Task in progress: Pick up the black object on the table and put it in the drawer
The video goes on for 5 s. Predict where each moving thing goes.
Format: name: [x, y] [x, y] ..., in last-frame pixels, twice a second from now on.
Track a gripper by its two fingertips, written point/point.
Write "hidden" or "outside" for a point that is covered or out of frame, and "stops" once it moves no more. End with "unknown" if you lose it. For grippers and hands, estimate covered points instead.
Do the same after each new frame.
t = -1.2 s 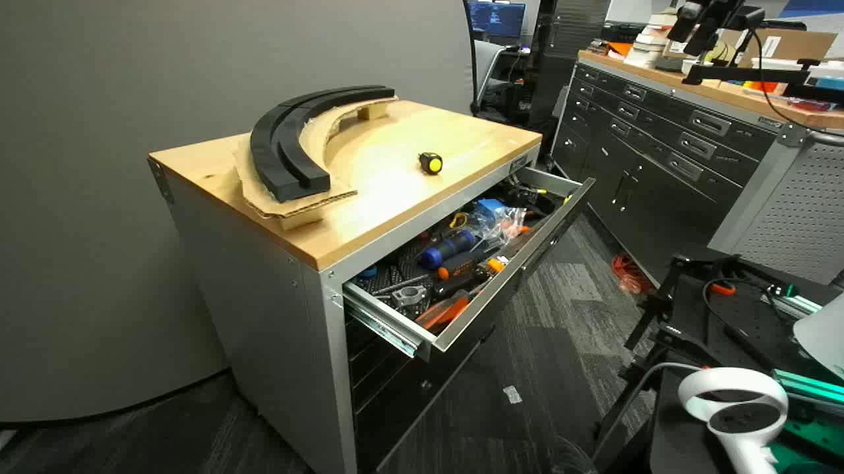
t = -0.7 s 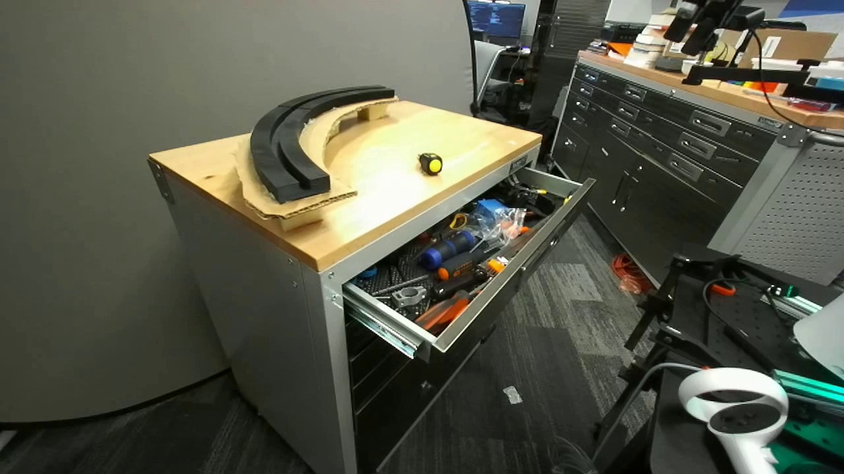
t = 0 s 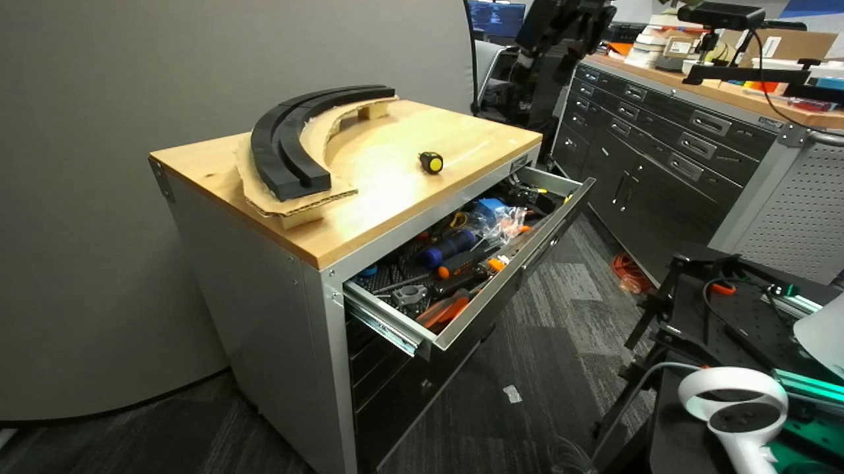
black and yellow tape measure: [431, 163] [431, 163] [431, 163] [431, 163] [432, 163] [443, 165] [487, 172] [511, 240] [513, 241] [512, 241] [501, 237]
gripper: [555, 83]/[520, 86] [501, 99]/[457, 104] [473, 111]/[428, 111] [453, 151]/[407, 151] [444, 149]/[410, 151] [439, 160]/[423, 161] [487, 169]/[473, 174] [524, 175]/[501, 184] [573, 199]/[543, 217] [594, 233]/[577, 251] [551, 242]/[548, 244]

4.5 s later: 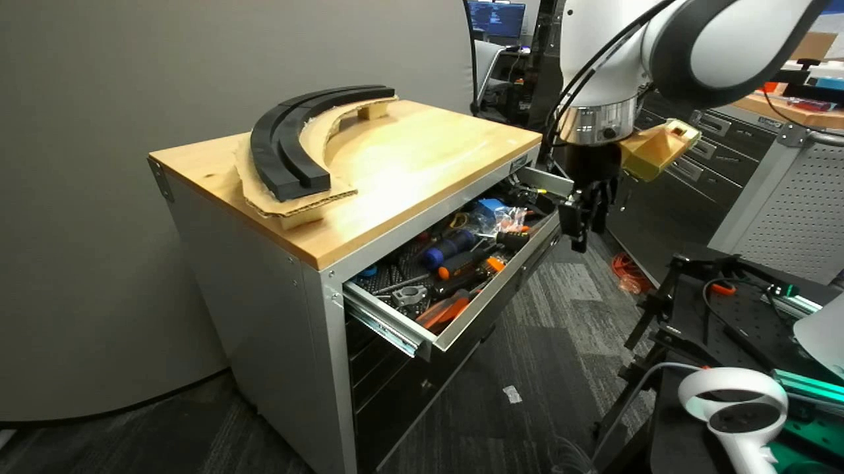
black and yellow tape measure: [513, 241] [502, 237] [491, 233] hidden hidden hidden hidden hidden hidden hidden hidden
metal tool drawer: [467, 258] [459, 254] [451, 250] [446, 248] [441, 245] [436, 242] [431, 239] stops
gripper: [596, 232]/[578, 250] [553, 243]/[549, 246] [530, 235]/[527, 236] [506, 245]/[504, 246] [471, 302]/[470, 303] [446, 308]/[444, 309] [420, 310]/[418, 311] [407, 312]/[405, 313] [389, 322]/[382, 324] [407, 344]/[392, 352] [491, 318]/[460, 345]

